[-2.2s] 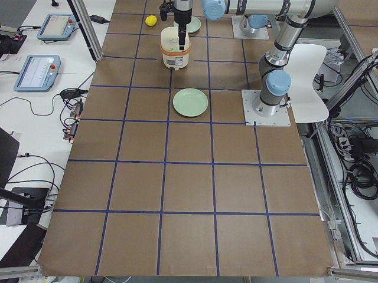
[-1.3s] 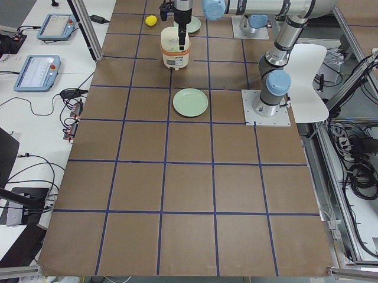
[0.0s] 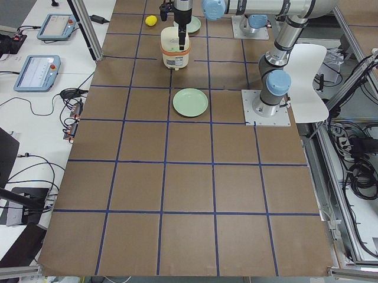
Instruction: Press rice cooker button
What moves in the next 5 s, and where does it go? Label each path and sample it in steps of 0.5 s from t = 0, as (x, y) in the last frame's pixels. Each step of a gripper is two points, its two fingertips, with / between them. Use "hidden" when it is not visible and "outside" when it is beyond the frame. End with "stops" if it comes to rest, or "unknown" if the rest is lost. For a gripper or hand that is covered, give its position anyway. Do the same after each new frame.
robot's right gripper: outside outside outside outside outside outside outside outside outside outside (176, 3)/(176, 3)

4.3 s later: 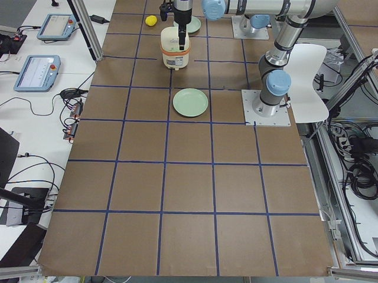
robot's right gripper: outside (176, 1)/(176, 1) (178, 9)/(178, 9) (178, 18)/(178, 18) (179, 23)/(179, 23) (178, 28)/(178, 28) (175, 29)/(175, 29) (175, 30)/(175, 30) (174, 32)/(174, 32) (172, 29)/(172, 29) (175, 24)/(175, 24)

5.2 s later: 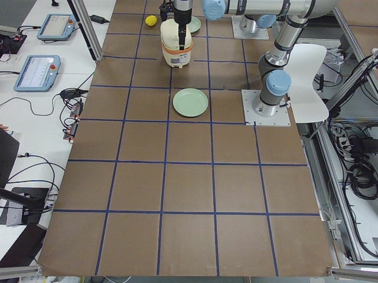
robot's right gripper: (177, 21)/(177, 20) (178, 9)/(178, 9) outside outside outside stops

